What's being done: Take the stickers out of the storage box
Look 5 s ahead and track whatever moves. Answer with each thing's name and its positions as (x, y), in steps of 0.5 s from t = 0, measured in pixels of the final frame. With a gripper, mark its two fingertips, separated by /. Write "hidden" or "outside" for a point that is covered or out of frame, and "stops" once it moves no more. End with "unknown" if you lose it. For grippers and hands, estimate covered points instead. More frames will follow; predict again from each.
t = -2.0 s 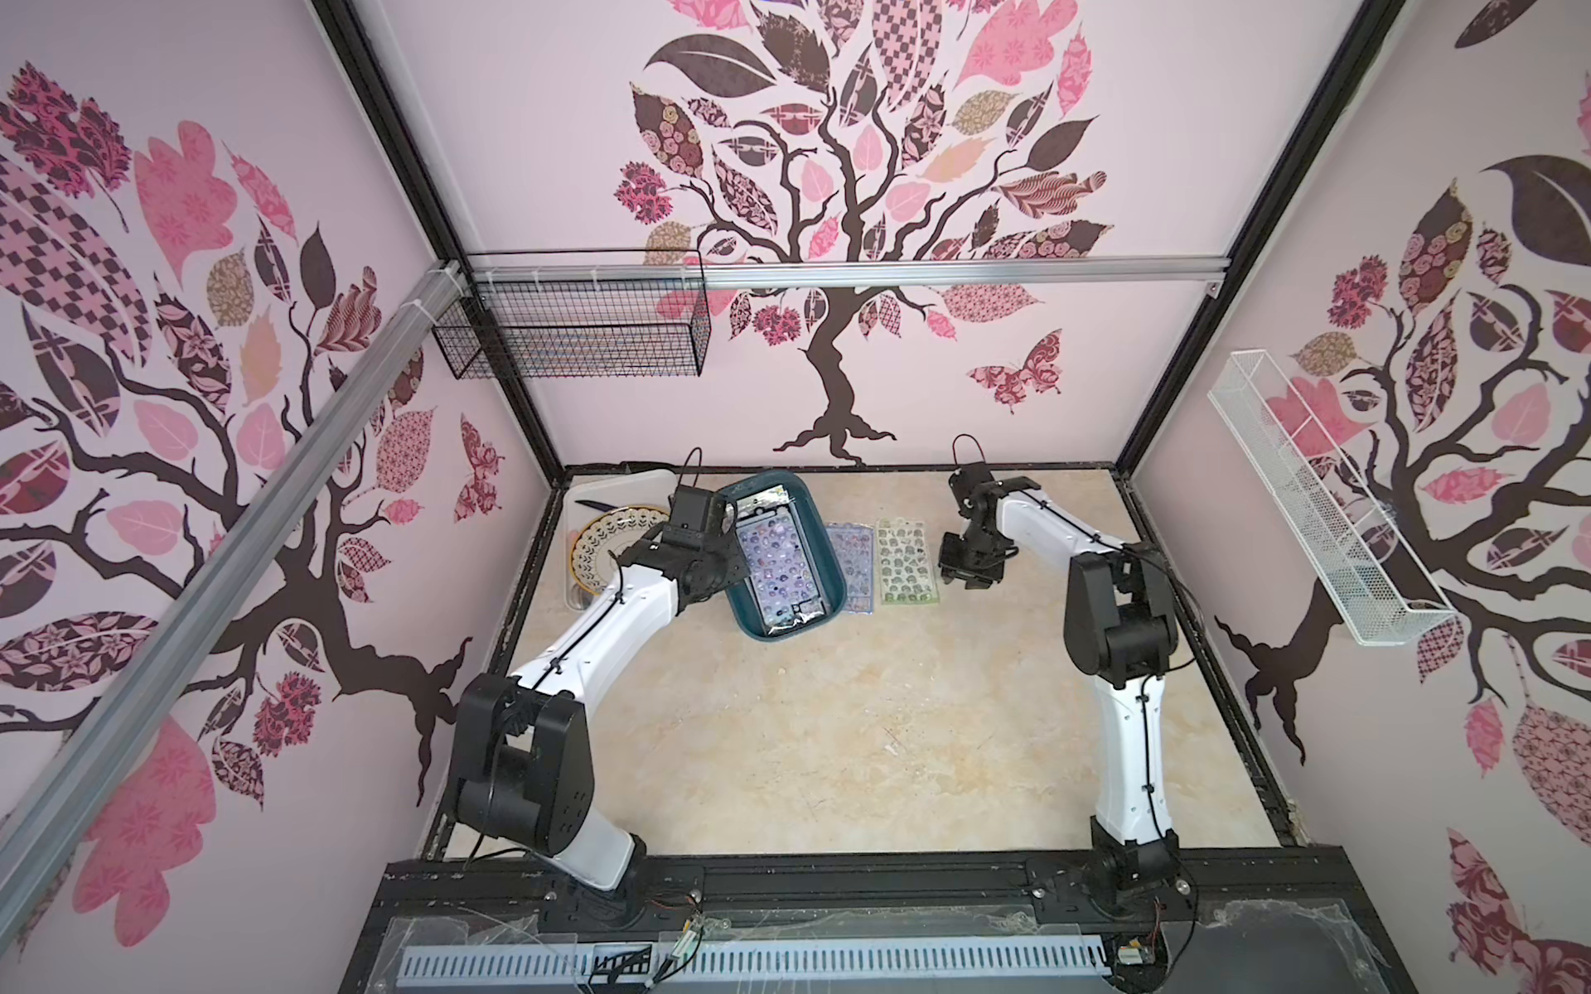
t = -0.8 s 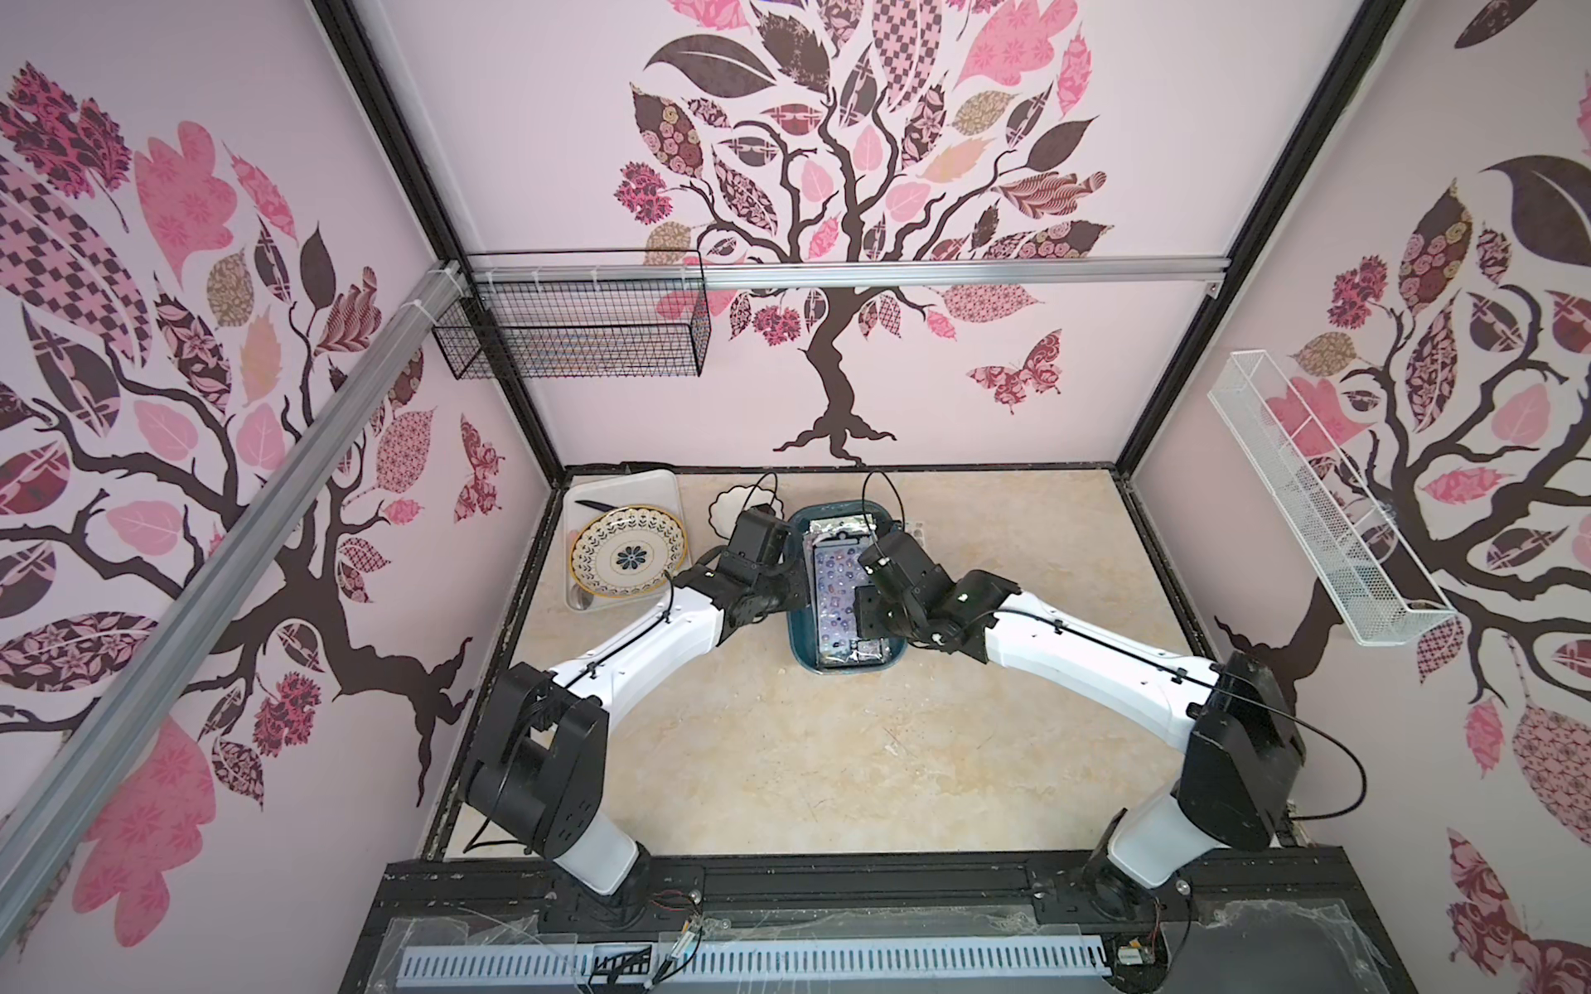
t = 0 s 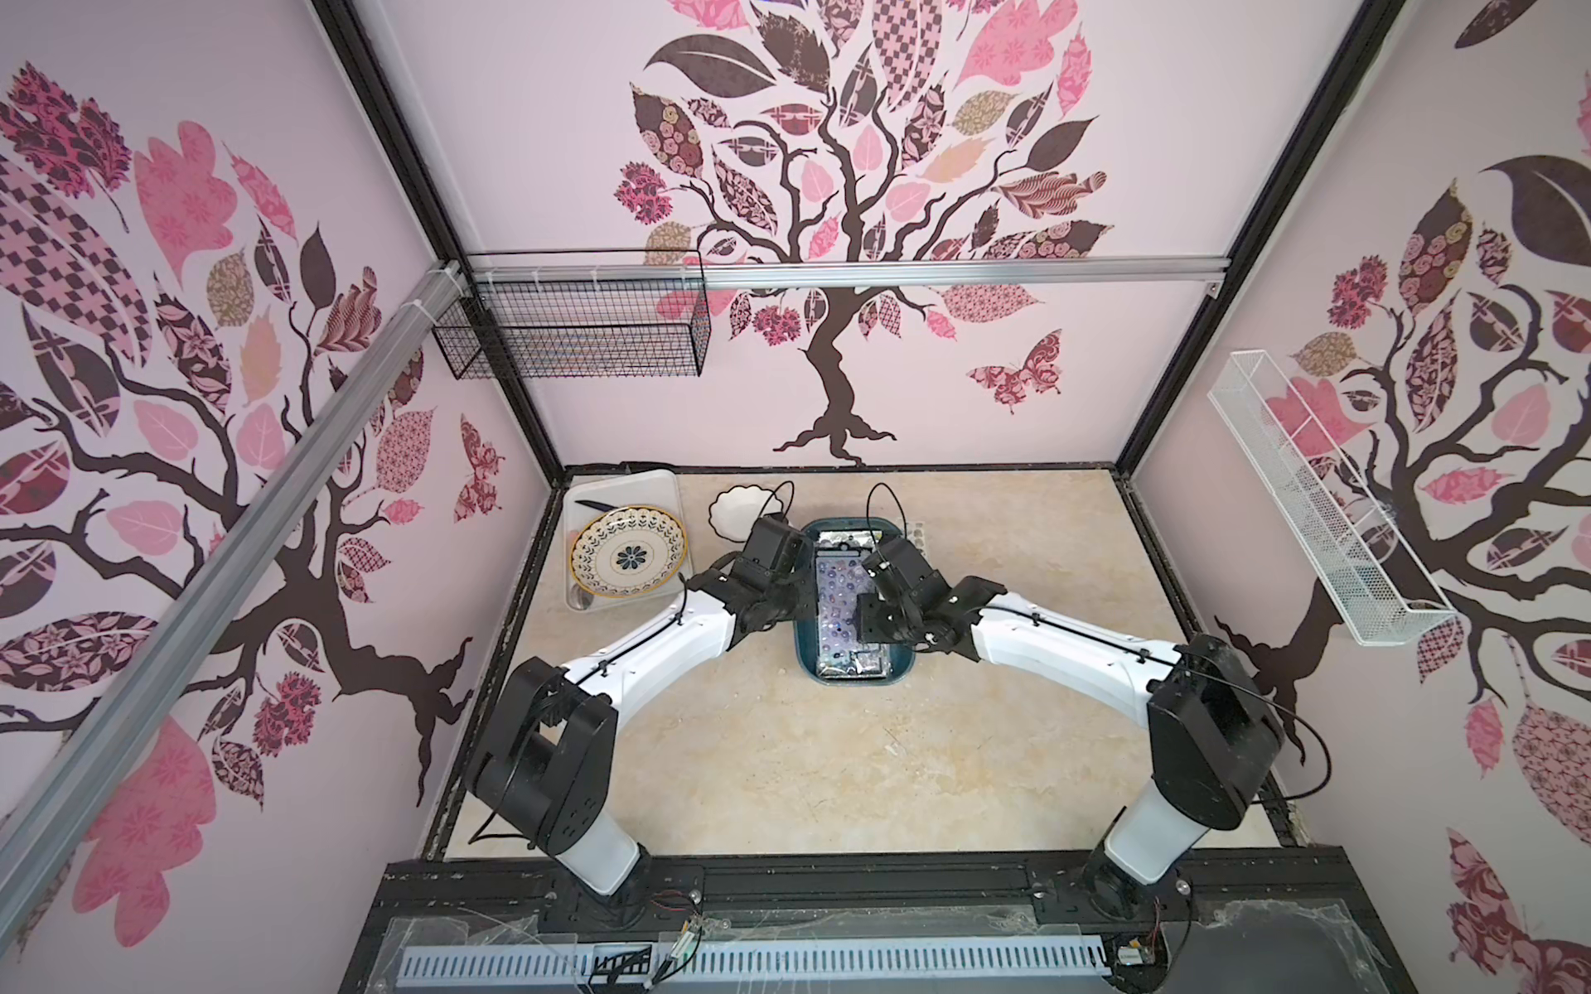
teal storage box: (853, 599) (850, 601) (847, 606) (837, 597) (819, 583) (796, 571) stops
black-edged purple sticker sheet: (853, 604) (845, 606) (845, 611) (839, 603) (842, 587) (912, 575) (974, 584) (985, 609) stops
pink sticker sheet: hidden hidden hidden hidden (818, 593) (795, 580) stops
left gripper: (793, 601)/(805, 601) (791, 601)/(803, 601) (787, 604)/(800, 604) (777, 599)/(789, 599) (760, 592)/(772, 591) (739, 585)/(751, 583) stops
right gripper: (860, 624)/(863, 636) (848, 616)/(858, 634) (836, 621)/(848, 636) (840, 618)/(849, 628) (852, 603)/(858, 610) (919, 578)/(924, 586) (976, 576)/(981, 583) (985, 597)/(990, 604) (988, 600)/(994, 610) (997, 614)/(1007, 629) (987, 651)/(994, 659)

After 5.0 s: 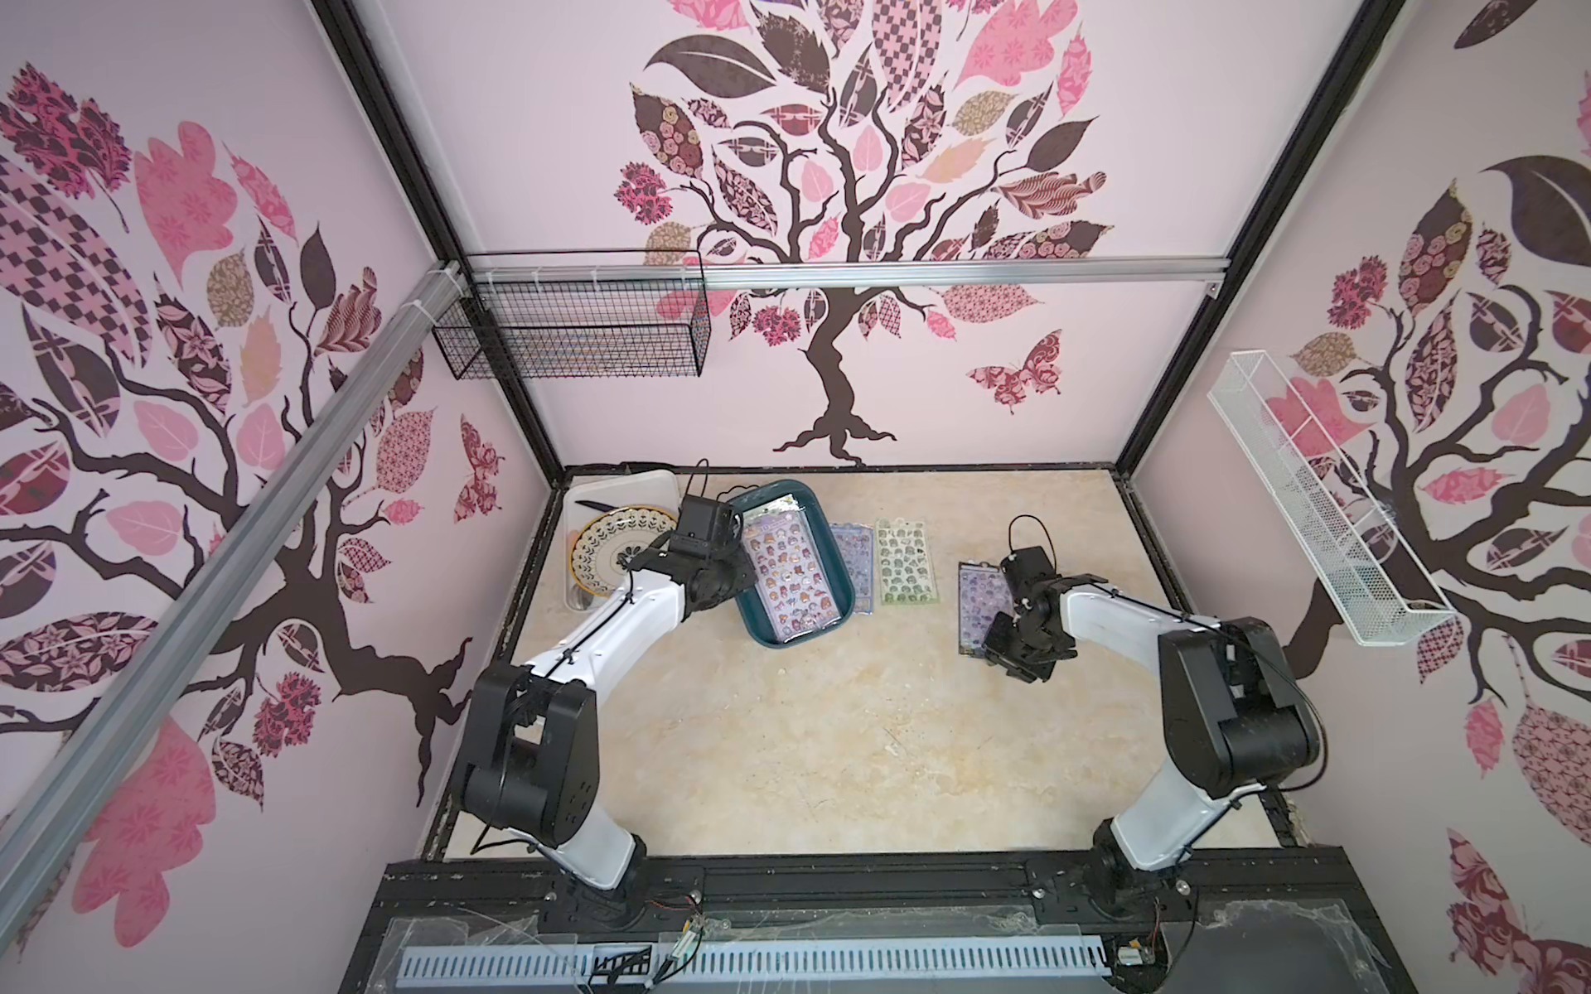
teal storage box: (791, 564) (791, 562) (791, 562) (808, 564) (829, 570) (847, 588) (855, 605) stops
black-edged purple sticker sheet: (987, 609) (974, 586) (968, 568) stops
pink sticker sheet: (791, 572) (793, 572) (793, 572) (810, 574) (832, 580) (849, 598) (855, 615) stops
yellow-green sticker sheet: (791, 567) (791, 564) (791, 564) (808, 568) (829, 575) (847, 590) (855, 608) stops
left gripper: (733, 579)/(746, 577) (736, 579)/(748, 577) (736, 579)/(748, 577) (751, 578)/(763, 575) (770, 579)/(782, 577) (788, 589)/(800, 589) (795, 602)/(808, 602) stops
right gripper: (987, 651)/(994, 659) (974, 619)/(982, 626) (966, 598)/(974, 606) (937, 573)/(946, 588) (905, 567)/(914, 588) (891, 628)/(896, 648) (896, 632)/(900, 653) (853, 626)/(863, 652) (854, 636)/(866, 657) (853, 644)/(866, 661) (843, 646)/(860, 663)

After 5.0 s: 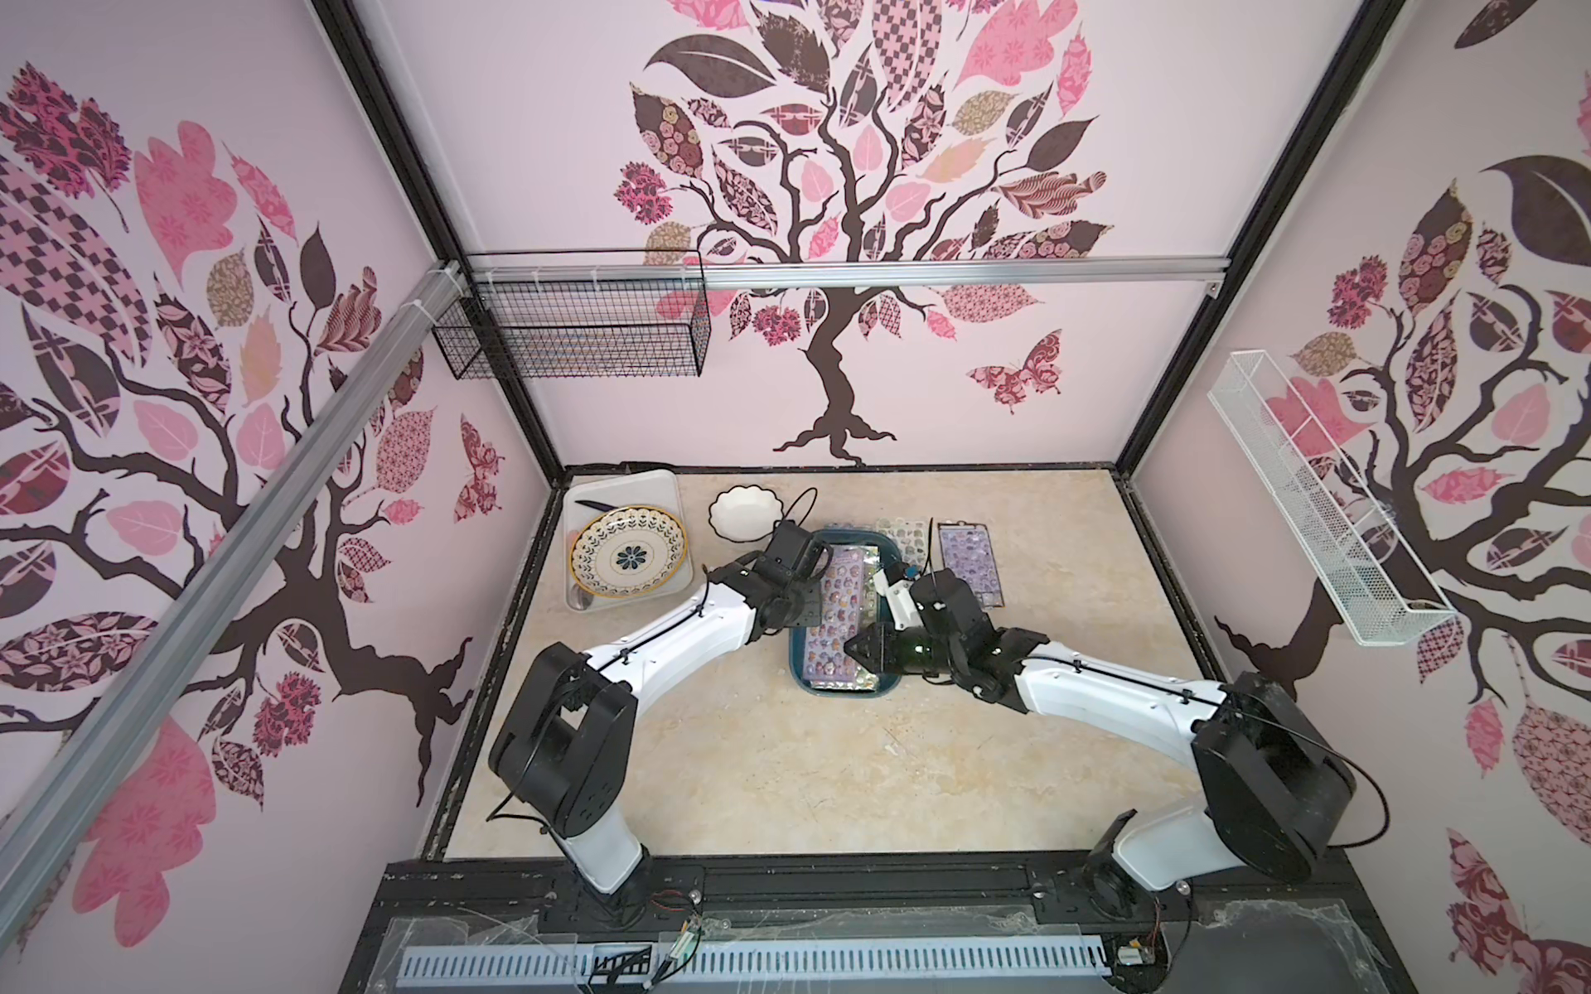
right gripper: (843, 646)/(860, 663) (866, 644)/(872, 661) (877, 644)/(880, 658) (880, 641)/(884, 655) (874, 635)/(882, 653) (869, 630)/(879, 650) (868, 628)/(878, 650) (862, 631)/(874, 653) stops

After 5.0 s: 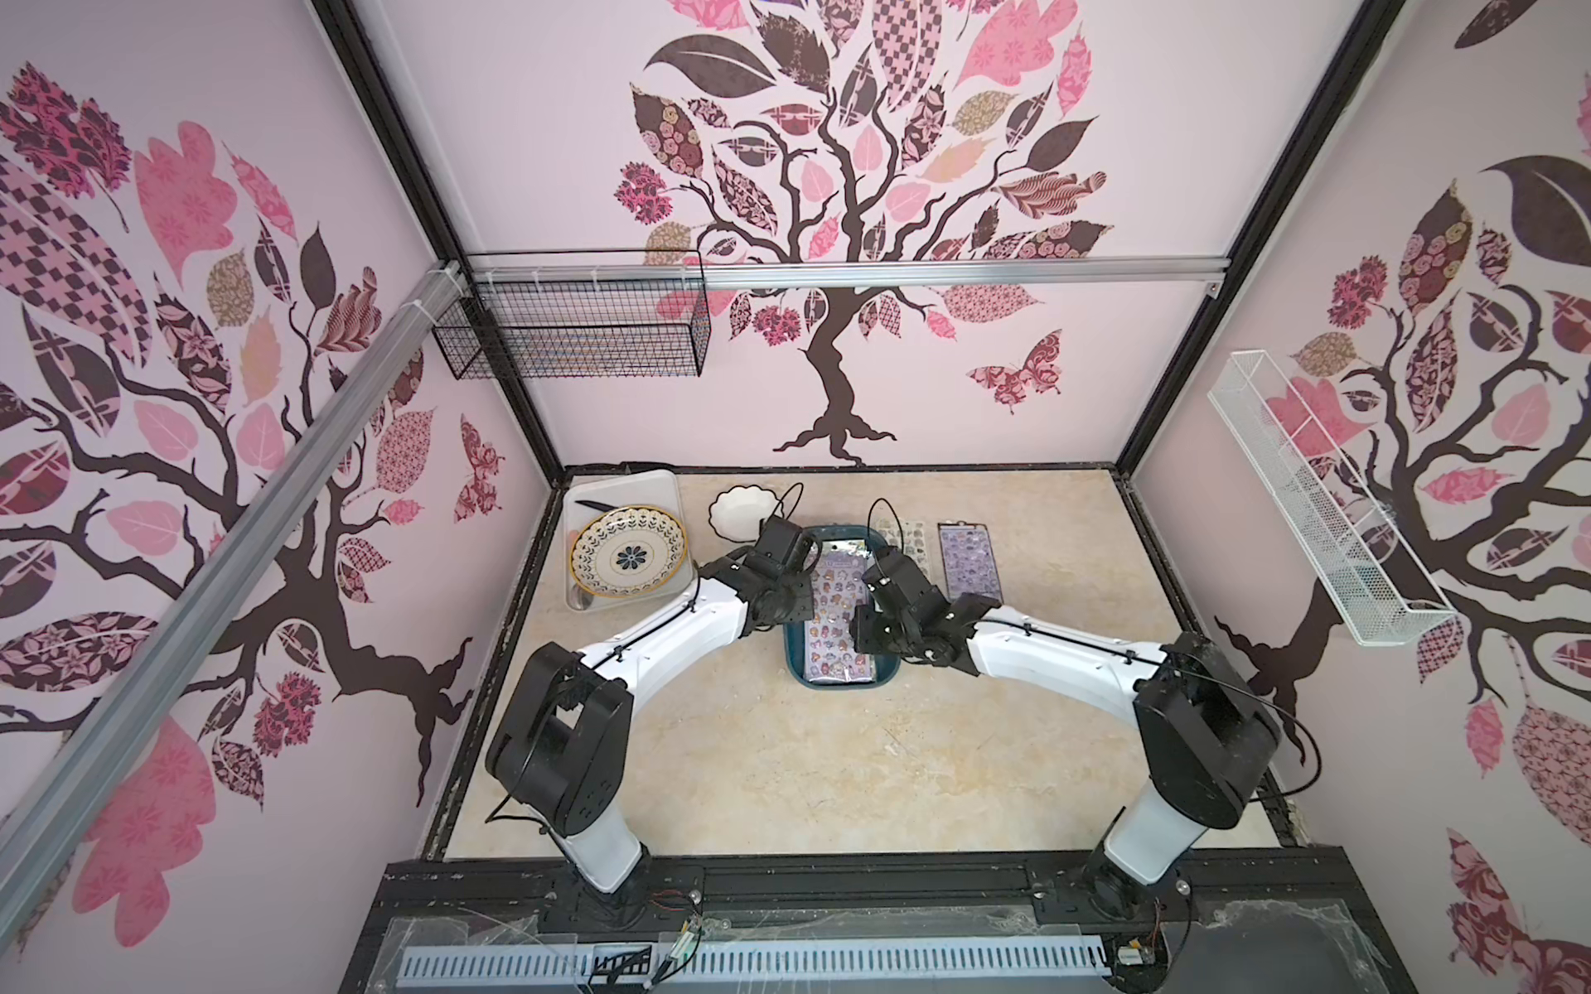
pink sticker sheet: (840, 616) (838, 616) (833, 614) (837, 612) (851, 611) (861, 608) (863, 606) (865, 604) (869, 602) (880, 597) (891, 591)
right gripper: (855, 634)/(860, 649) (850, 639)/(855, 654) (840, 634)/(853, 656) (849, 634)/(861, 650) (867, 637)/(873, 649) (880, 636)/(882, 646) (883, 634)/(885, 644) (886, 634)/(889, 644) (891, 636)/(894, 646) (900, 638)/(903, 648) (906, 633)/(909, 643)

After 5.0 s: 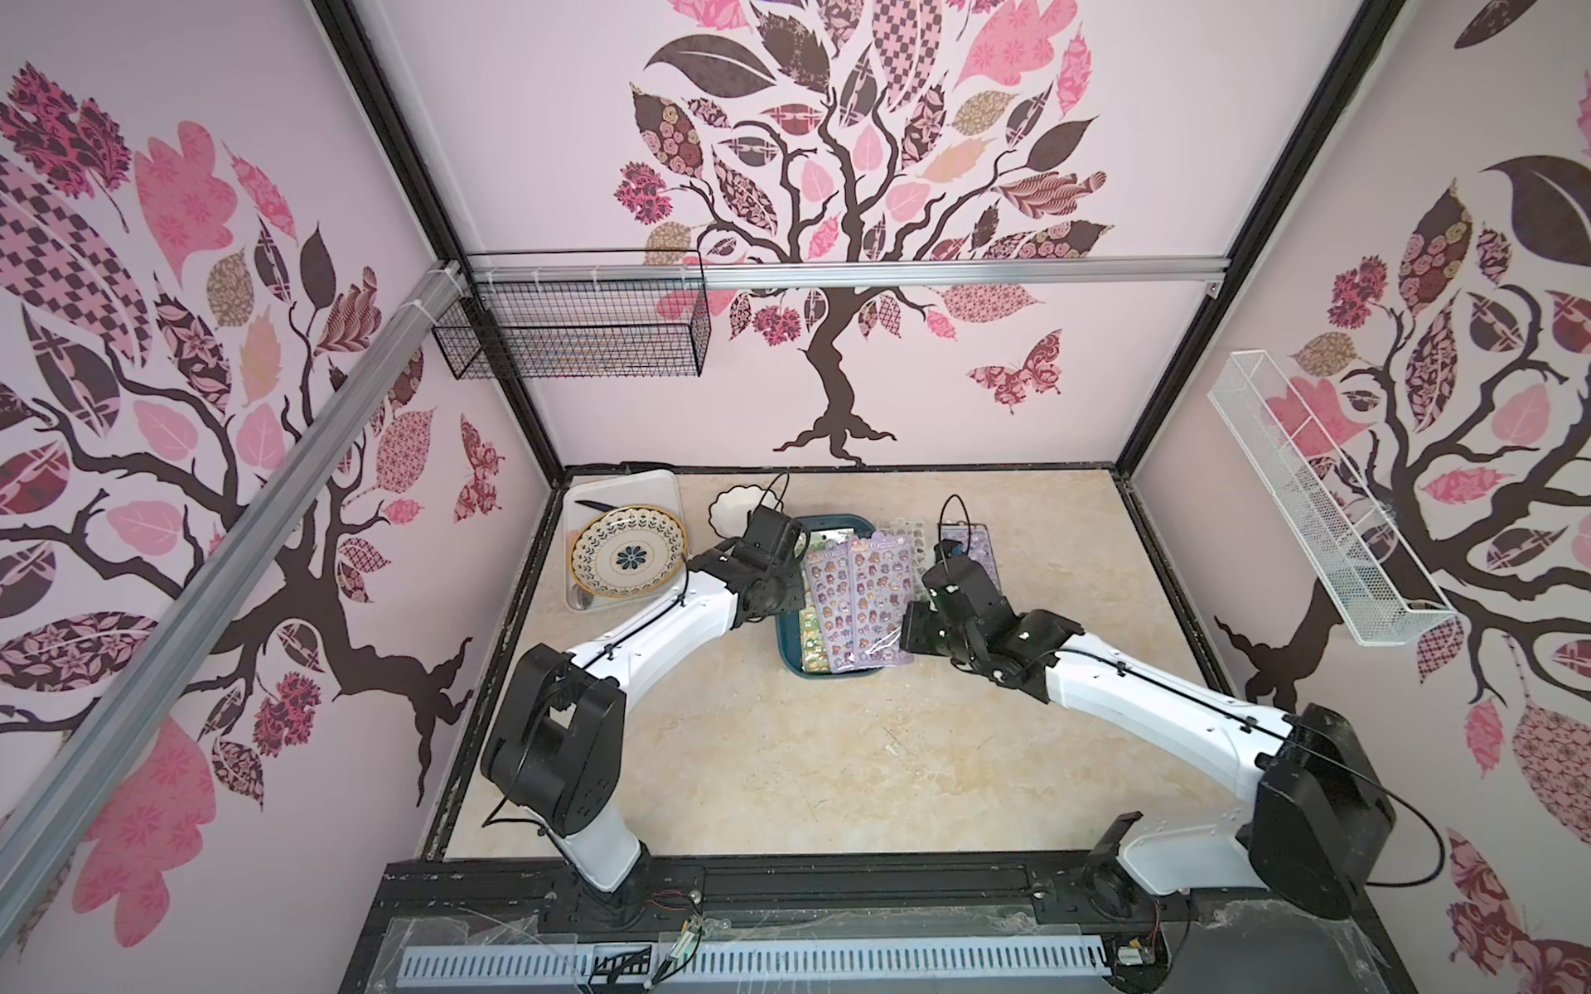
pink sticker sheet: (885, 596) (964, 540) (1014, 600) (1046, 633) (1052, 636) (1053, 633) (1063, 617) (1069, 605) (1069, 604) (1065, 597) (1045, 577)
pink sticker sheet: (853, 604) (832, 598) (829, 595) stops
right gripper: (902, 639)/(905, 649) (961, 571)/(966, 578) (1013, 602)/(1018, 609) (1045, 623)/(1051, 632) (1058, 627)/(1067, 640) (1032, 646)/(1042, 659) (1036, 641)/(1044, 651) (1046, 624)/(1053, 633) (1042, 580)/(1050, 590) (1035, 570)/(1043, 580) (1019, 552)/(1027, 562)

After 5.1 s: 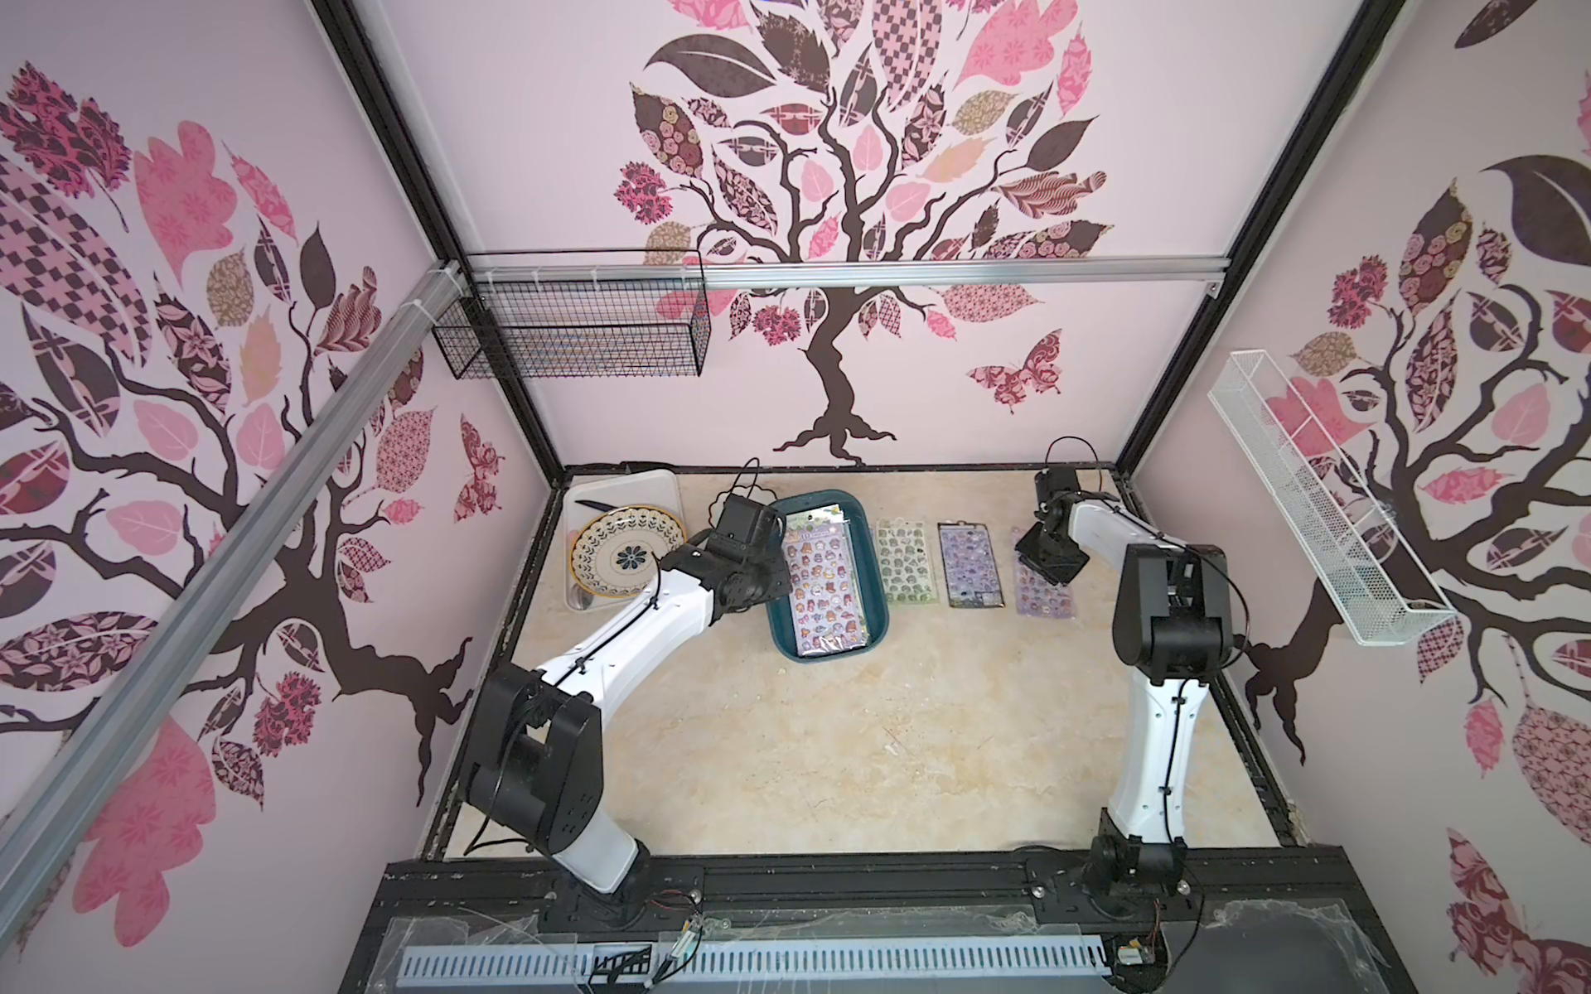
teal storage box: (825, 574) (825, 574) (825, 574) (824, 574) (829, 581) (838, 591) (847, 601) stops
pink sticker sheet: (825, 586) (825, 586) (825, 586) (824, 586) (829, 593) (838, 603) (847, 613) stops
yellow-green sticker sheet: (825, 579) (825, 579) (825, 579) (824, 579) (829, 586) (838, 596) (847, 606) stops
left gripper: (766, 584)/(778, 581) (766, 584)/(778, 581) (766, 584)/(778, 581) (764, 584)/(776, 581) (770, 588)/(782, 586) (780, 595)/(792, 594) (790, 602)/(802, 601) stops
right gripper: (1017, 549)/(1024, 559) (1011, 547)/(1019, 557) (1011, 547)/(1018, 557) (989, 532)/(998, 543) (953, 551)/(961, 564) (916, 591)/(922, 606) (880, 630)/(883, 647) (858, 645)/(865, 662) (850, 645)/(862, 663) (848, 644)/(863, 663) (863, 644)/(869, 663)

